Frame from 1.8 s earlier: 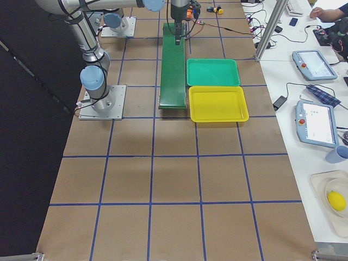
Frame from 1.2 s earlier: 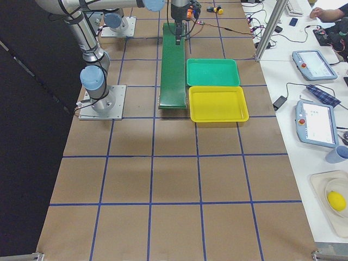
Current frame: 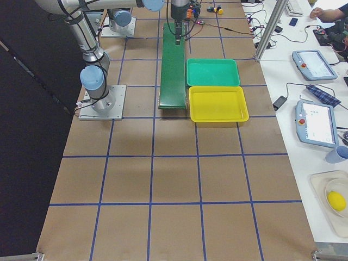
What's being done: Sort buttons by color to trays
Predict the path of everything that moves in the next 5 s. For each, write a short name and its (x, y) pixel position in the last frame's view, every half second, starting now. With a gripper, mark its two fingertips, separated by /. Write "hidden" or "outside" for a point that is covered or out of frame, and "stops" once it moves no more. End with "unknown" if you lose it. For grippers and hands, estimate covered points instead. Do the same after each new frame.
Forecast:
orange cylinder with white print: (189, 14) hidden hidden hidden hidden hidden (173, 31) (173, 32) (173, 34) (173, 36) (173, 38)
robot's left gripper: (186, 12)/(185, 17) (186, 15)/(185, 19) (185, 11)/(185, 14) (180, 14)/(177, 16) (176, 24)/(171, 25) (180, 24)/(171, 25) (187, 10)/(178, 13) (194, 2)/(187, 5) (192, 4)/(190, 8) (191, 5)/(193, 10) (191, 9)/(193, 14)

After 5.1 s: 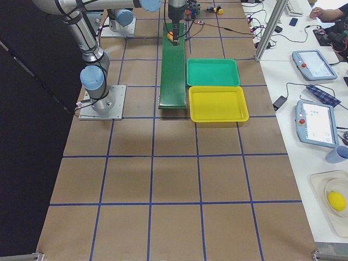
orange cylinder with white print: (173, 38) (173, 40) (173, 41) (173, 43) (173, 44) (173, 46) (173, 48) (173, 49) (173, 51) (173, 52) (173, 54)
plain orange cylinder: (189, 11) (187, 12) (185, 14) (181, 18) (174, 26) (174, 28) (175, 30) (176, 31) (175, 33) (175, 34) (175, 36)
robot's left gripper: (191, 10)/(192, 14) (188, 7)/(190, 10) (187, 9)/(190, 12) (179, 21)/(183, 24) (173, 24)/(178, 27) (174, 17)/(182, 23) outside/(189, 4) outside/(197, 3) (198, 4)/(200, 9) (198, 7)/(199, 12) (197, 8)/(198, 13)

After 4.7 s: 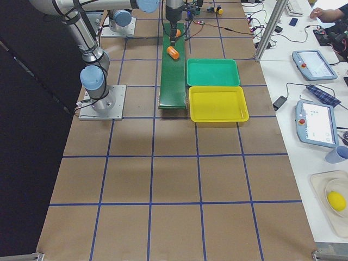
orange cylinder with white print: (173, 53) (173, 54) (173, 56) (173, 58) (173, 60) (173, 62) (173, 64) (173, 65) (173, 67) (173, 69) (173, 71)
plain orange cylinder: (175, 35) (175, 36) (175, 38) (175, 40) (175, 41) (175, 43) (175, 45) (174, 46) (174, 48) (174, 50) (174, 52)
robot's left gripper: (198, 7)/(199, 12) (197, 8)/(198, 14) (198, 10)/(198, 14) (195, 6)/(195, 10) (181, 16)/(181, 21) (174, 25)/(175, 29) (181, 17)/(184, 23) (190, 2)/(194, 7) outside/(198, 1) (193, 1)/(199, 6) (193, 3)/(198, 8)
robot's right gripper: (173, 36)/(173, 46) (172, 36)/(172, 46) (170, 37)/(169, 47) (169, 39)/(168, 49) (170, 39)/(169, 49) (173, 38)/(172, 49) (176, 37)/(175, 48) (177, 37)/(176, 47) (179, 38)/(178, 48) (178, 44)/(176, 54) (178, 46)/(176, 56)

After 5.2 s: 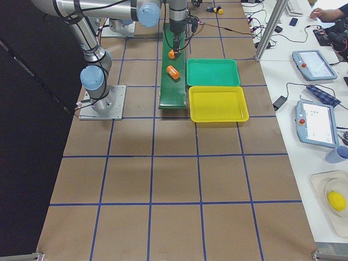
orange cylinder with white print: (173, 72) (173, 74) (173, 76) (173, 79) (173, 81) (174, 82) (174, 84) (174, 87) (175, 89) (175, 91) (175, 93)
plain orange cylinder: (174, 53) (173, 55) (174, 57) (174, 58) (174, 60) (174, 62) (174, 64) (174, 66) (174, 67) (173, 69) (173, 70)
robot's left gripper: (193, 4)/(198, 8) (194, 2)/(196, 4) outside/(195, 0) outside outside/(203, 1) (197, 1)/(203, 6) stops
robot's right gripper: (178, 46)/(176, 56) (180, 48)/(178, 58) (178, 46)/(178, 57) (177, 44)/(178, 55) (177, 49)/(177, 60) (177, 50)/(177, 61) (177, 50)/(177, 61) (178, 50)/(177, 61) (179, 51)/(176, 61) (182, 52)/(175, 61) (183, 52)/(174, 60)

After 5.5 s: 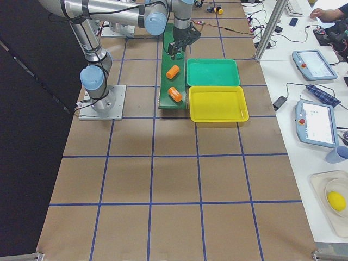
orange cylinder with white print: (175, 95) (176, 96) (177, 98) (177, 99) (178, 110) (179, 121) (183, 128) (188, 131) stops
plain orange cylinder: (173, 72) (173, 74) (173, 76) (172, 78) (172, 79) (172, 81) (172, 83) (172, 85) (172, 87) (172, 89) (172, 91)
green push button: (179, 54) (179, 56) (179, 57) (178, 59) (178, 60) (178, 62) (178, 64) (178, 66) (178, 67) (178, 69) (177, 71)
robot's left gripper: (196, 1)/(202, 6) (195, 2)/(201, 7) (195, 0)/(201, 5) (195, 1)/(201, 6) (195, 3)/(200, 7) outside/(200, 3) outside/(189, 4) (177, 12)/(178, 18) (176, 25)/(176, 30) (183, 16)/(184, 22) (200, 2)/(201, 7)
robot's right gripper: (183, 52)/(173, 60) (184, 52)/(173, 59) (183, 52)/(173, 60) (182, 53)/(171, 60) (181, 53)/(169, 60) (180, 54)/(167, 60) (179, 55)/(166, 60) (177, 62)/(165, 67) (179, 63)/(168, 69) (180, 65)/(169, 71) (181, 67)/(169, 73)

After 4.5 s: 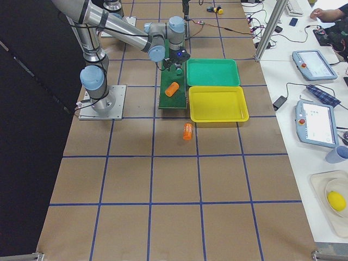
plain orange cylinder: (172, 89) (172, 91) (171, 93) (171, 95) (170, 98) (170, 102) (171, 113) (172, 124) (171, 132) (165, 137) (160, 142)
green push button: (178, 70) (177, 72) (179, 74) (189, 76) (198, 78) (205, 79) stops
robot's left gripper: (184, 15)/(185, 21) (201, 1)/(202, 7) (212, 4)/(210, 9) (213, 9)/(212, 14) (211, 11)/(210, 14) (208, 7)/(207, 10) (193, 15)/(194, 17) (179, 23)/(180, 26) (176, 26)/(176, 30) (191, 8)/(194, 14) outside/(216, 5)
robot's right gripper: (180, 65)/(169, 71) (180, 68)/(169, 73) (178, 71)/(171, 75) (180, 70)/(179, 71) (193, 67)/(193, 67) (205, 65)/(205, 65) (195, 56)/(187, 61) (183, 55)/(172, 61) (179, 59)/(167, 64) stops

